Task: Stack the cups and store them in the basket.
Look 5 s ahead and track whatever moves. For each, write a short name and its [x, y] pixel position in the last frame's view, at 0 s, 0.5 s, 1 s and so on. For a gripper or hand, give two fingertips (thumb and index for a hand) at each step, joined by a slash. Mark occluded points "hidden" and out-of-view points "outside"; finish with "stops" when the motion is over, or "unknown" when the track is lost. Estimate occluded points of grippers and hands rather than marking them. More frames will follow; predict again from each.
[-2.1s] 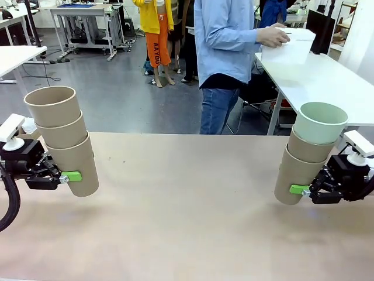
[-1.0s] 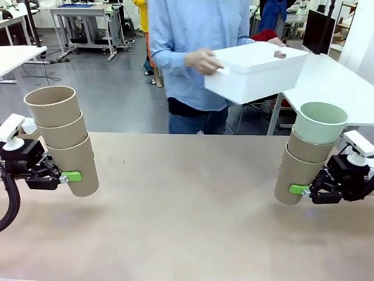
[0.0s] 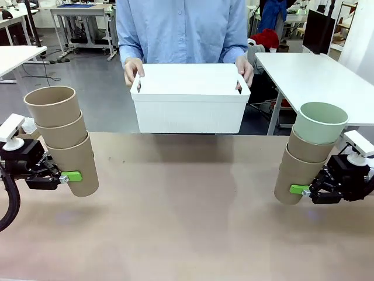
white plastic basket: [191, 98] [185, 140] [184, 170] [187, 169] [185, 168] [186, 171] [188, 174] stops
green-topped stack of brown cups: [307, 152] [307, 152] [307, 152] [307, 152] [307, 152] [307, 152] [307, 152] [301, 145] [284, 128] [268, 111] [226, 116]
hand on the left: [143, 76]/[133, 81] [129, 109]/[116, 115] [127, 129]/[112, 139] [124, 131]/[111, 140] [120, 132]/[107, 141] [125, 126]/[112, 138] [132, 119]/[119, 133] [137, 114]/[124, 130] [139, 113]/[125, 129] [140, 111]/[127, 128] [142, 109]/[128, 128]
hand on the right: [241, 73]/[246, 80] [252, 113]/[258, 120] [255, 136]/[264, 146] [254, 132]/[262, 141] [252, 129]/[261, 140] [254, 140]/[262, 150] [257, 154]/[264, 163] [259, 163]/[265, 171] [258, 165]/[264, 174] [258, 167]/[264, 176] [257, 168]/[263, 177]
robot's right gripper: [279, 168]/[289, 188] [279, 168]/[289, 188] [279, 168]/[289, 188] [279, 168]/[289, 188] [279, 168]/[289, 188] [279, 168]/[289, 188] [279, 168]/[289, 188] [279, 168]/[289, 188] [280, 159]/[291, 178] [269, 130]/[277, 146] [226, 142]/[226, 162]

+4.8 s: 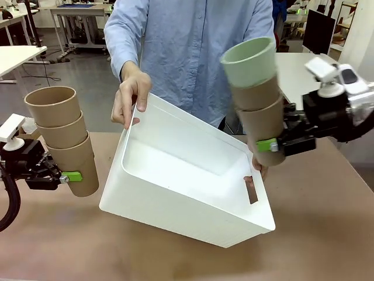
white plastic basket: [186, 176] [186, 174] [186, 172] [186, 171] [185, 170] [184, 169] [180, 169] [176, 169] [176, 169] [183, 169] [199, 170]
green-topped stack of brown cups: [258, 100] [202, 135] [192, 152] [192, 157] [191, 169] [179, 178] [173, 181] [179, 187] [182, 199] [190, 199] [211, 196]
hand on the left: [141, 110]/[127, 128] [142, 108]/[129, 128] [142, 108]/[130, 127] [143, 107]/[130, 127] [143, 107]/[130, 126] [142, 106]/[129, 125] [137, 107]/[125, 126] [133, 108]/[120, 128] [129, 112]/[117, 131] [128, 117]/[117, 136] [130, 129]/[121, 144]
hand on the right: [258, 168]/[264, 177] [257, 168]/[262, 177] [256, 167]/[262, 176] [256, 166]/[262, 176] outside outside outside outside [249, 165]/[255, 174] [255, 159]/[260, 168] [271, 142]/[278, 153]
robot's right gripper: [246, 131]/[250, 148] [211, 160]/[208, 182] [207, 171]/[204, 193] [209, 170]/[207, 192] [209, 181]/[207, 204] [196, 191]/[193, 214] [189, 192]/[186, 214] [191, 187]/[187, 212] [207, 153]/[205, 177] [272, 117]/[278, 135] [318, 110]/[329, 127]

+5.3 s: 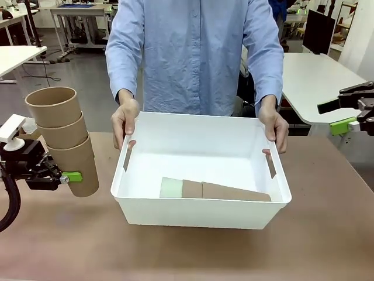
white plastic basket: [200, 172] [195, 170] [197, 170] [197, 170] [193, 172] [191, 173] [189, 174] [188, 173] [188, 171] [188, 169] [188, 167]
green-topped stack of brown cups: [213, 197] [208, 195] [207, 195] [193, 198] [177, 202] [175, 202] [172, 202] [171, 201] [172, 199] [171, 197] [172, 195]
stack of three brown cups: [65, 140] [65, 140] [65, 140] [64, 137] [61, 102] [93, 76] [157, 97] [180, 126] [185, 142] [185, 151] [185, 158]
hand on the left: [130, 133]/[121, 148] [124, 130]/[116, 145] [123, 143]/[116, 157] [121, 152]/[115, 165] [118, 155]/[111, 167] [115, 155]/[108, 167] [112, 154]/[106, 167] [111, 152]/[105, 165] [112, 150]/[106, 163] [113, 148]/[107, 160] [115, 146]/[109, 159]
hand on the right: [272, 140]/[279, 151] [268, 139]/[275, 151] [264, 126]/[273, 140] [259, 119]/[269, 134] [256, 120]/[266, 135] [255, 120]/[265, 135] [253, 121]/[263, 135] [253, 121]/[263, 135] [253, 120]/[263, 135] stops
robot's left gripper: [82, 176]/[93, 155] [82, 176]/[93, 155] [82, 176]/[93, 155] [82, 176]/[93, 155] [67, 144]/[80, 124] [95, 122]/[105, 101] [149, 139]/[152, 118] [166, 159]/[167, 137] [170, 169]/[169, 147] [169, 176]/[168, 155] [174, 178]/[173, 155]

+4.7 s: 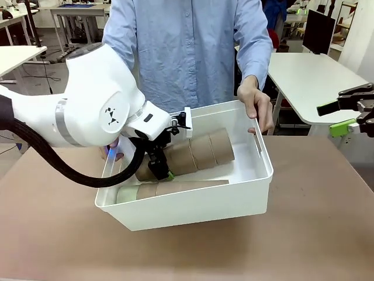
white plastic basket: [188, 167] [188, 167] [188, 164] [189, 162] [189, 159] [189, 155] [189, 148] [190, 124] [191, 101] [192, 93] [209, 83]
green-topped stack of brown cups: [171, 196] [172, 195] [172, 191] [171, 187] [170, 181] [168, 175] [167, 170] hidden hidden hidden hidden
stack of three brown cups: [186, 156] [185, 160] [181, 163] [180, 161] [179, 157] [178, 154] [177, 146] [179, 123] [180, 101] [179, 94] hidden
hand on the left: [113, 146]/[107, 159] [116, 145]/[110, 158] [118, 141]/[111, 154] [118, 136]/[111, 149] [119, 127]/[112, 140] [120, 117]/[112, 130] [122, 106]/[114, 119] [130, 89]/[124, 100] [137, 71]/[134, 81] [136, 67]/[137, 78] [156, 60]/[160, 72]
hand on the right: [252, 117]/[262, 131] [251, 121]/[261, 134] [252, 117]/[261, 130] [254, 114]/[263, 128] [257, 115]/[266, 129] [261, 117]/[269, 130] [262, 114]/[269, 127] [251, 94]/[257, 105] [240, 75]/[245, 84] [229, 64]/[236, 70] [239, 53]/[246, 56]
robot's left gripper: [171, 178]/[170, 158] [175, 175]/[174, 152] [169, 150]/[170, 127] [104, 107]/[113, 89] [33, 97]/[52, 81] [21, 105]/[41, 88] stops

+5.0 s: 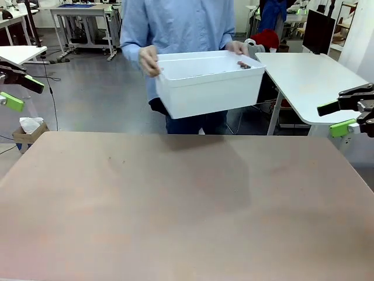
white plastic basket: [209, 83] [268, 63] [292, 50] [306, 51] [318, 59] [330, 67] [329, 72] stops
stack of three brown cups: hidden [262, 63] [289, 53] [303, 53] hidden hidden hidden hidden hidden hidden hidden
hand on the left: [156, 60]/[160, 72] [237, 50]/[245, 57] [280, 37]/[292, 44] [304, 39]/[316, 46] [322, 47]/[331, 54] [339, 59]/[346, 66] [337, 63]/[344, 71] [320, 67]/[324, 73] [252, 102]/[251, 109] [234, 107]/[232, 113] [233, 106]/[229, 112]
hand on the right: [239, 53]/[246, 56] [268, 33]/[278, 35] [276, 26]/[289, 26] [276, 30]/[287, 29] [286, 38]/[297, 37] [302, 45]/[310, 46] outside [286, 50]/[294, 50] outside outside outside

